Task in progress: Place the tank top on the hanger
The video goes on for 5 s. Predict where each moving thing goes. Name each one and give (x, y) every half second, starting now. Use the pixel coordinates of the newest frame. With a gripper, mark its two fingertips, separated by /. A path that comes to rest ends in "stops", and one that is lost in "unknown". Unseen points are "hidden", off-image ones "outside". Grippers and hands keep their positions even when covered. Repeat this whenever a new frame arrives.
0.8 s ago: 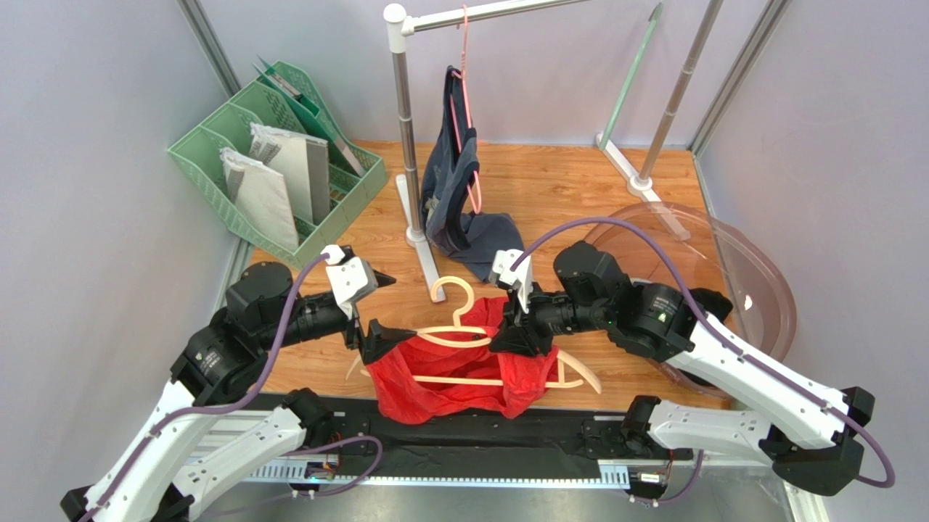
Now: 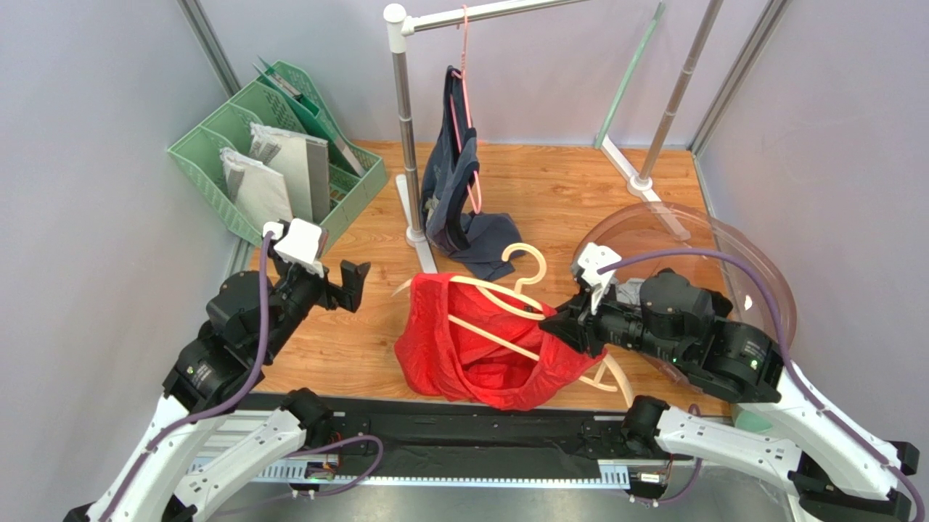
red tank top: (491, 345) (533, 319) (545, 296) (534, 263) (521, 231) (515, 210) (514, 194) stops
cream hanger: (514, 323) (572, 297) (599, 262) (586, 205) (556, 148) (542, 111) (543, 89) (538, 81) (532, 81) stops
navy tank top: (462, 194) (459, 188) (457, 184) (454, 178) (451, 173) (450, 171) (452, 169) stops
robot's left gripper: (321, 241)/(369, 261) (314, 231)/(362, 240) (322, 231)/(367, 241) (324, 234)/(368, 244) stops
robot's right gripper: (542, 323)/(545, 318) (602, 307)/(606, 303) (618, 270)/(623, 267) (600, 199)/(606, 197) (562, 139)/(568, 137) (551, 104)/(557, 102) (553, 84)/(559, 83) (548, 74)/(554, 73) (538, 77)/(543, 75) (538, 85)/(546, 82) (520, 85)/(573, 68)

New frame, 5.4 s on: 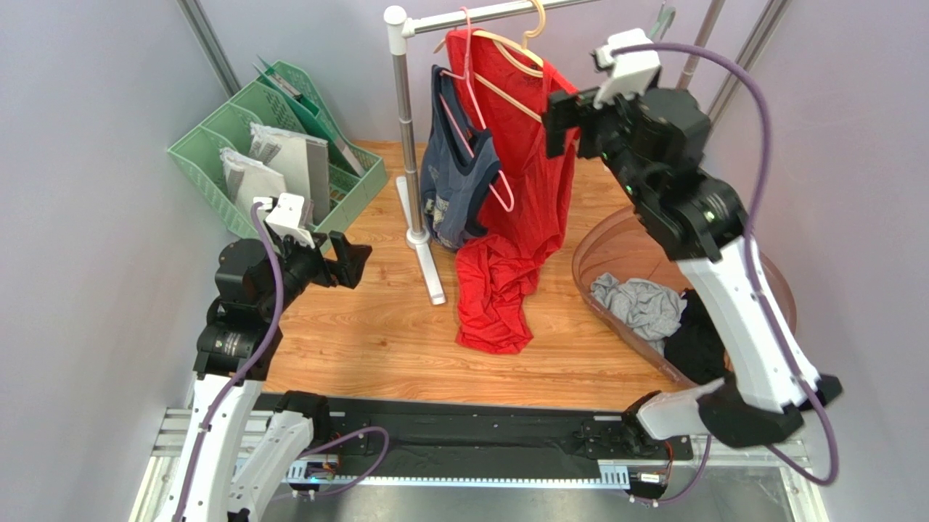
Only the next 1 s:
robot's right gripper: (548, 114)/(605, 98) (574, 209)/(626, 200) (601, 248)/(649, 250)

